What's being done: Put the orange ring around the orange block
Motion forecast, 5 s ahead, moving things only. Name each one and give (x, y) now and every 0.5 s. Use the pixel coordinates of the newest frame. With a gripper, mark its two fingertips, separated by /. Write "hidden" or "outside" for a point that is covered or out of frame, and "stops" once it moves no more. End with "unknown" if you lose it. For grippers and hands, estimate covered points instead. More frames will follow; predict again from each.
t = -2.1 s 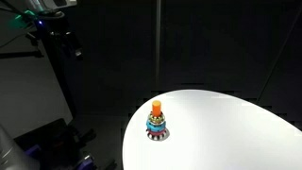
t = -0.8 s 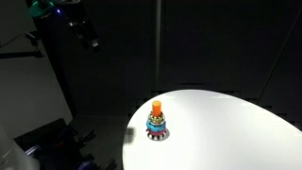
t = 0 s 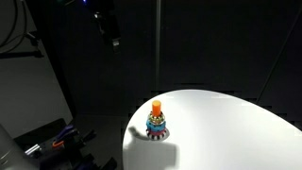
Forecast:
gripper: (116, 54)/(109, 48) (130, 72)/(123, 62) (150, 93)/(142, 79) (156, 104)/(147, 88) (156, 104)/(148, 89) (168, 120)/(160, 101) (179, 155)/(174, 128) outside/(188, 154) outside/(195, 161) outside/(195, 163) outside

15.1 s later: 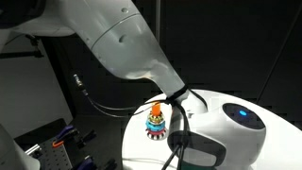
orange ring: hidden (204, 168) (195, 149) (185, 126) (180, 119) (179, 118) (173, 110) (168, 105) (164, 102) (161, 102) (160, 102)
gripper: outside outside (195, 143)/(194, 140) (183, 121)/(182, 119) (176, 114)/(174, 112) (176, 115)/(174, 113) (171, 107)/(169, 106) (164, 102)/(162, 101) (161, 99)/(159, 98) (159, 99)/(157, 98) (157, 101)/(155, 99)

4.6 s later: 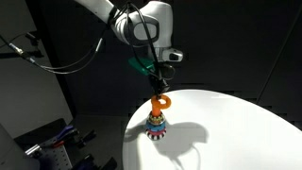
gripper: (158, 100)/(157, 98) (156, 100)/(155, 99) (154, 101)/(153, 100) (155, 101)/(153, 99) (156, 99)/(155, 98) (156, 98)/(155, 97) (156, 97)/(154, 96) (154, 98)/(152, 97) (153, 99)/(151, 97) (157, 100)/(148, 93) (157, 99)/(147, 91)

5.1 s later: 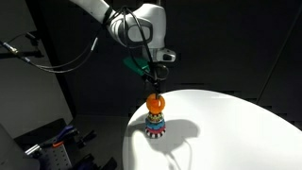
gripper: (157, 99)/(147, 90) (156, 97)/(146, 88) (154, 96)/(145, 87) (152, 96)/(143, 87) (151, 98)/(141, 88) (152, 98)/(142, 88) (152, 95)/(143, 86) (156, 93)/(145, 83) (157, 92)/(147, 83) (156, 94)/(146, 85) (156, 97)/(146, 88)

